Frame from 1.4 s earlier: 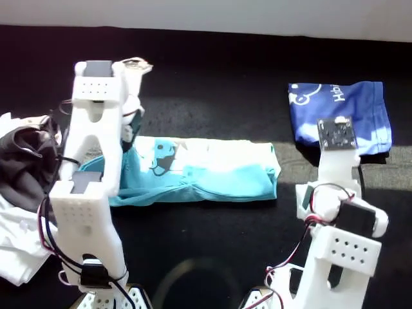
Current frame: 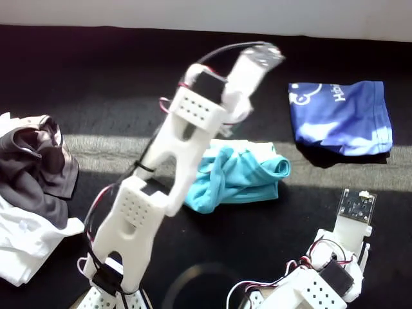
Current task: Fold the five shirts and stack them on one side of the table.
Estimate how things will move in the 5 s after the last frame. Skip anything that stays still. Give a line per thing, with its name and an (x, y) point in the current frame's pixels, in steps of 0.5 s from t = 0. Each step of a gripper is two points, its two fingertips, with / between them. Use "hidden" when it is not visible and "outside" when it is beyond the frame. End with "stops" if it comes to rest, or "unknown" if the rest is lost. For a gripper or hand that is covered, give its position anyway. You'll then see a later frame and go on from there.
turquoise T-shirt: (232, 172) (232, 178) (233, 184) (234, 191) (229, 186) (229, 186) (231, 176) (232, 173) (238, 164) (243, 154) (263, 124)
left gripper: (217, 141)/(222, 143) (211, 146)/(217, 148) (205, 150)/(212, 152) (200, 155)/(207, 157) (182, 139)/(198, 138) (136, 117)/(147, 117) (103, 111)/(113, 111) (93, 111)/(103, 111) (88, 113)/(98, 111) (83, 114)/(92, 112) (79, 115)/(88, 113)
right gripper: (327, 266)/(338, 272) (319, 259)/(330, 264) (311, 253)/(323, 256) (303, 246)/(315, 248) (301, 187)/(315, 189) (267, 161)/(291, 157) (267, 143)/(289, 140) (268, 144)/(277, 143) (270, 136)/(278, 135) (272, 129)/(279, 128) (281, 95)/(287, 94)

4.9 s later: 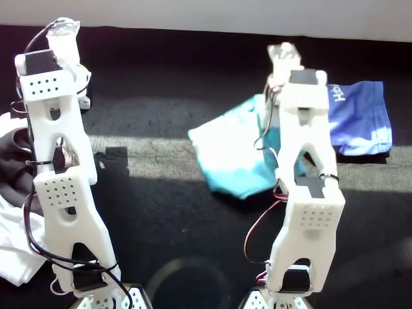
turquoise T-shirt: (247, 147) (298, 116) (340, 108) (342, 114) stops
dark grey T-shirt: (33, 169) (33, 169) (33, 169) (33, 169) (33, 169) (33, 169) (33, 169) (28, 141) (68, 134) (127, 136) (175, 139)
white T-shirt: (19, 219) (19, 219) (19, 219) (19, 219) (19, 219) (19, 219) (19, 219) (22, 179) (59, 154) (110, 141) (151, 129)
left gripper: (79, 115)/(88, 113) (79, 115)/(88, 113) (78, 115)/(87, 113) (71, 116)/(83, 114) (68, 116)/(92, 112) outside outside outside outside outside (126, 103)/(132, 103)
right gripper: (274, 123)/(280, 122) (321, 94)/(327, 94) (369, 95)/(375, 97) (371, 109)/(380, 112) (369, 95)/(388, 100) (344, 71)/(365, 74) (326, 77)/(345, 80) (329, 82)/(348, 84) (332, 84)/(351, 87) (333, 87)/(353, 90) (315, 99)/(335, 100)

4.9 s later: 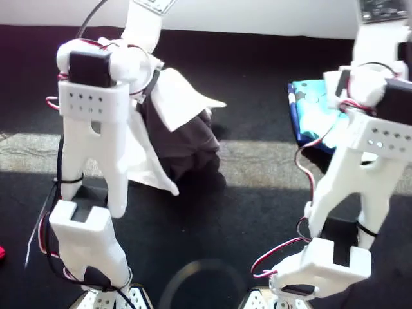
dark grey T-shirt: (177, 139) (163, 142) (163, 142) (176, 136) (239, 110) (253, 115) (250, 114) (241, 112) (241, 112) (245, 111) (249, 111)
white T-shirt: (153, 129) (136, 131) (134, 135) (141, 134) (147, 136) (139, 136) (88, 146) (41, 185) (40, 189) stops
left gripper: (135, 100)/(141, 100) (67, 122)/(74, 120) (12, 147)/(31, 140) (73, 118)/(92, 113) (142, 130)/(163, 131) (122, 143)/(138, 143) (61, 130)/(67, 128) outside (37, 115)/(56, 107) (98, 122)/(112, 118) (160, 129)/(168, 129)
right gripper: (335, 89)/(354, 92) (190, 158)/(209, 149) (158, 177)/(168, 169) (215, 107)/(221, 104) (287, 60)/(294, 60) (313, 55)/(320, 55) (306, 53)/(312, 53) (281, 51)/(288, 50) (282, 55)/(288, 55) (289, 55)/(296, 55) (297, 55)/(303, 55)

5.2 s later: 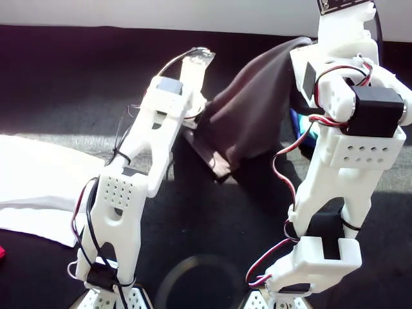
dark grey T-shirt: (251, 111) (224, 125) (199, 140) (191, 155) (189, 164) (188, 167) (189, 166) (205, 143) (216, 123) (206, 145) (202, 156)
left gripper: (184, 132)/(191, 133) (137, 127)/(143, 127) (93, 133)/(99, 132) (69, 172)/(75, 169) (63, 174)/(69, 171) (60, 173)/(66, 171) (61, 173)/(67, 170) (75, 142)/(81, 140) (83, 106)/(89, 104) (91, 127)/(98, 126) (95, 141)/(102, 140)
right gripper: (300, 55)/(306, 55) (265, 106)/(279, 101) (237, 160)/(257, 151) (237, 208)/(254, 198) (241, 185)/(261, 177) (242, 172)/(256, 167) (244, 158)/(252, 156) (286, 127)/(293, 127) (316, 107)/(323, 108) (283, 154)/(295, 152) (257, 180)/(275, 175)

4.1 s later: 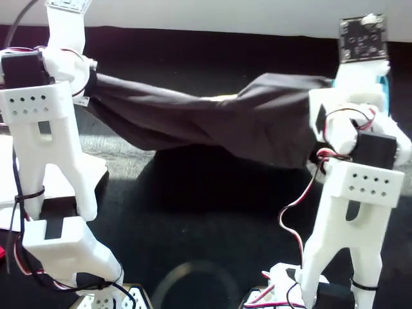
dark grey T-shirt: (216, 121) (204, 151) (202, 156) (199, 156) (199, 158) (199, 160) (200, 161) (201, 162) (203, 164) stops
left gripper: (83, 100)/(89, 99) (93, 134)/(100, 133) (95, 141)/(102, 140) (80, 144)/(87, 142) (75, 145)/(81, 143) stops
right gripper: (317, 106)/(324, 106) (274, 166)/(288, 163) (254, 181)/(273, 175) (241, 176)/(261, 169) (243, 180)/(256, 176) (245, 186)/(255, 183) (246, 191)/(254, 188) (245, 200)/(253, 196) (242, 211)/(251, 207) (241, 218)/(253, 211) (245, 216)/(261, 208)

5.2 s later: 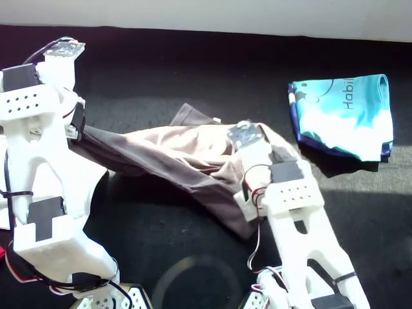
dark grey T-shirt: (203, 166) (203, 166) (203, 166) (213, 142) (213, 163) (214, 176) (219, 154) (204, 130) (204, 138) (203, 154) (203, 161)
left gripper: (72, 142)/(79, 140) (72, 142)/(79, 140) (72, 142)/(79, 140) (69, 130)/(75, 129) (34, 138)/(41, 137) (21, 134)/(28, 133) (50, 104)/(57, 102) (79, 76)/(86, 76) (101, 86)/(108, 85) (105, 114)/(112, 113) (102, 143)/(109, 142)
right gripper: (248, 215)/(265, 207) (235, 236)/(247, 227) (246, 217)/(253, 213) (297, 146)/(304, 145) (361, 139)/(368, 139) (392, 119)/(400, 120) (374, 52)/(382, 51) (325, 32)/(332, 32) (298, 69)/(305, 69) (286, 99)/(293, 99) (289, 118)/(295, 118)

